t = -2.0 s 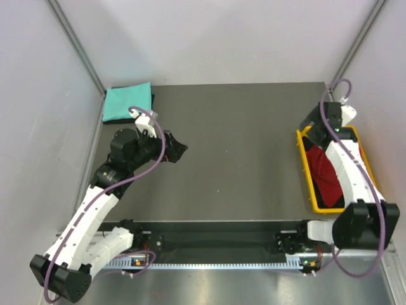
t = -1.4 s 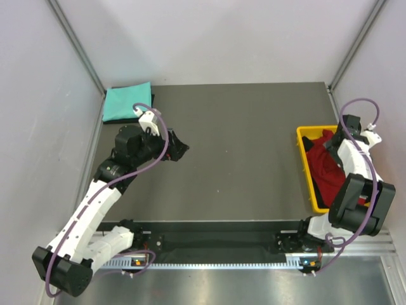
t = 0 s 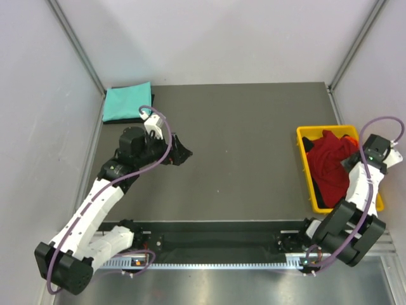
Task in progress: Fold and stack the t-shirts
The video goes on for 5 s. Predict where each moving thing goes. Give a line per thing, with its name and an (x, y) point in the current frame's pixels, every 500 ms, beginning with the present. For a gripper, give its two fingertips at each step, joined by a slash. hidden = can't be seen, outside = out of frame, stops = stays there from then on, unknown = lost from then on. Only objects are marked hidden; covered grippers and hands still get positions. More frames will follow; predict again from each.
dark red t-shirt: (336, 166) (337, 161) (318, 148) (233, 162) (234, 172) (236, 172) stops
robot's left gripper: (176, 150)/(192, 152) (179, 152)/(194, 153) (168, 146)/(186, 142) (164, 150)/(182, 149) (174, 170)/(188, 167) (178, 175)/(191, 171) (184, 180)/(194, 176) (191, 173)/(191, 173) (200, 144)/(200, 144) (209, 167)/(215, 167) (183, 168)/(192, 167)
robot's right gripper: (350, 170)/(357, 181) (354, 175)/(354, 175) (333, 63)/(333, 63) (249, 114)/(250, 114) (269, 142)/(270, 142) (264, 126)/(269, 129) (241, 153)/(251, 156) (245, 154)/(255, 157) (252, 152)/(262, 156) (243, 163)/(250, 165) (237, 173)/(240, 173)

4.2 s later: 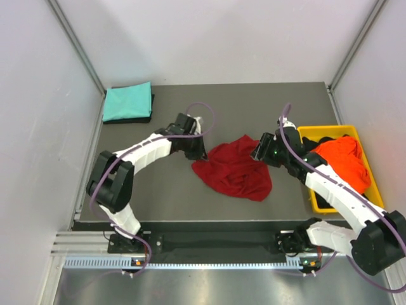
dark red t-shirt: (237, 169) (236, 169) (236, 169) (238, 169) (239, 170) (242, 169) (247, 166) (249, 165) stops
robot's left gripper: (208, 159)/(208, 159) (199, 164)/(207, 165) (177, 173)/(186, 172) (185, 171)/(193, 169) (188, 168)/(196, 166) (192, 170)/(200, 168) (197, 173)/(203, 172) (205, 172)/(205, 172) (184, 125)/(184, 125) (191, 167)/(199, 166) (199, 170)/(206, 170)
robot's right gripper: (253, 154)/(263, 157) (234, 169)/(241, 170) (245, 173)/(245, 173) (264, 172)/(265, 172) (238, 163)/(240, 164) (233, 170)/(234, 171) (240, 167)/(241, 167) (243, 165)/(247, 167) (267, 146)/(278, 152) (268, 152)/(279, 157) (267, 153)/(278, 158)

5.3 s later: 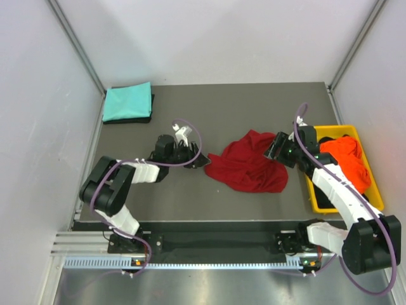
dark red t-shirt: (250, 165) (250, 165) (250, 165) (250, 165) (250, 165) (250, 165) (249, 164) (244, 159) (232, 158) (229, 159) (224, 120)
robot's left gripper: (204, 160)/(211, 161) (209, 164)/(214, 165) (201, 166)/(208, 168) (203, 170)/(207, 171) (202, 172)/(206, 173) (201, 173)/(206, 175) (202, 177)/(204, 178) (197, 161)/(197, 161) (166, 138)/(166, 138) (160, 144)/(160, 144) (157, 110)/(157, 110)
robot's right gripper: (265, 154)/(276, 158) (265, 154)/(276, 158) (264, 153)/(275, 158) (264, 153)/(275, 157) (263, 156)/(274, 161) (262, 156)/(274, 161) (262, 156)/(273, 161) (268, 151)/(280, 156) (269, 143)/(279, 149) (259, 129)/(269, 134) (261, 102)/(261, 102)

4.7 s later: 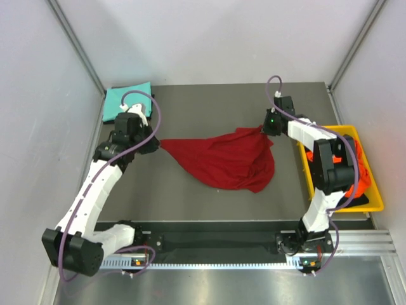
dark red t-shirt: (228, 158) (220, 87) (224, 119) (228, 146) (229, 146) (229, 146) (229, 146) (229, 146) (229, 146) (232, 143) (239, 127)
robot's left gripper: (159, 143)/(159, 143) (146, 47)/(146, 47) (154, 152)/(154, 152) (154, 171)/(154, 171) (152, 169)/(152, 169) (151, 169)/(151, 169) (151, 169)/(151, 169) (151, 169)/(151, 169) (151, 168)/(151, 168) (151, 166)/(151, 166) (133, 106)/(133, 106)
robot's right gripper: (261, 131)/(261, 132) (280, 52)/(280, 52) (267, 150)/(268, 151) (278, 154)/(286, 159) (281, 144)/(290, 149) (278, 139)/(285, 143) (274, 138)/(280, 142) (275, 144)/(280, 147) (279, 146)/(279, 146) (281, 131)/(281, 131) (294, 95)/(294, 95)

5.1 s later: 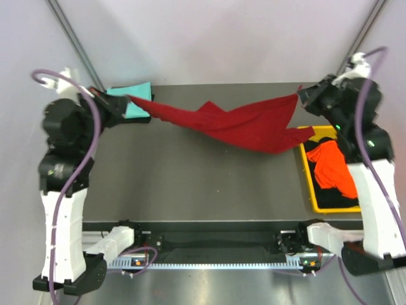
dark red t-shirt: (240, 123) (199, 166) (205, 181) (207, 101) (213, 110) (214, 138) (212, 133) (206, 112) (204, 143) (209, 144) (214, 127)
robot's left gripper: (126, 97)/(126, 97) (75, 130)/(75, 130) (155, 135)/(155, 135) (136, 22)/(136, 22) (142, 104)/(142, 104) (154, 171)/(154, 171) (138, 155)/(138, 155) (131, 78)/(131, 78) (84, 95)/(84, 95) (117, 71)/(117, 71) (141, 44)/(141, 44)
robot's right gripper: (300, 91)/(300, 91) (342, 133)/(342, 133) (278, 135)/(278, 135) (291, 32)/(291, 32) (298, 104)/(298, 104) (283, 170)/(283, 170) (284, 163)/(284, 163) (291, 99)/(291, 99) (334, 119)/(334, 119) (305, 96)/(305, 96) (282, 49)/(282, 49)

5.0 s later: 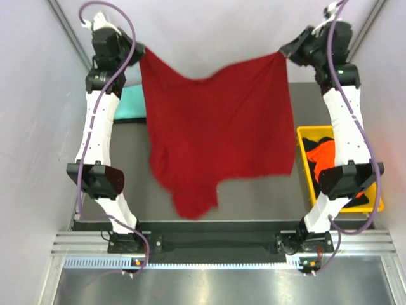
dark red t-shirt: (214, 127) (216, 108) (214, 117) (212, 143) (211, 141) (210, 136) (210, 133) stops
robot's left gripper: (141, 44)/(141, 44) (121, 60)/(121, 60) (144, 154)/(144, 154) (145, 171)/(145, 171) (150, 160)/(150, 160) (151, 144)/(151, 144) (153, 128)/(153, 128) (153, 124)/(153, 124) (153, 122)/(153, 122) (154, 121)/(154, 121) (156, 120)/(156, 120)
robot's right gripper: (282, 48)/(282, 48) (312, 66)/(312, 66) (285, 160)/(285, 160) (283, 181)/(283, 181) (284, 169)/(284, 169) (282, 156)/(282, 156) (285, 151)/(285, 151) (285, 147)/(285, 147) stops

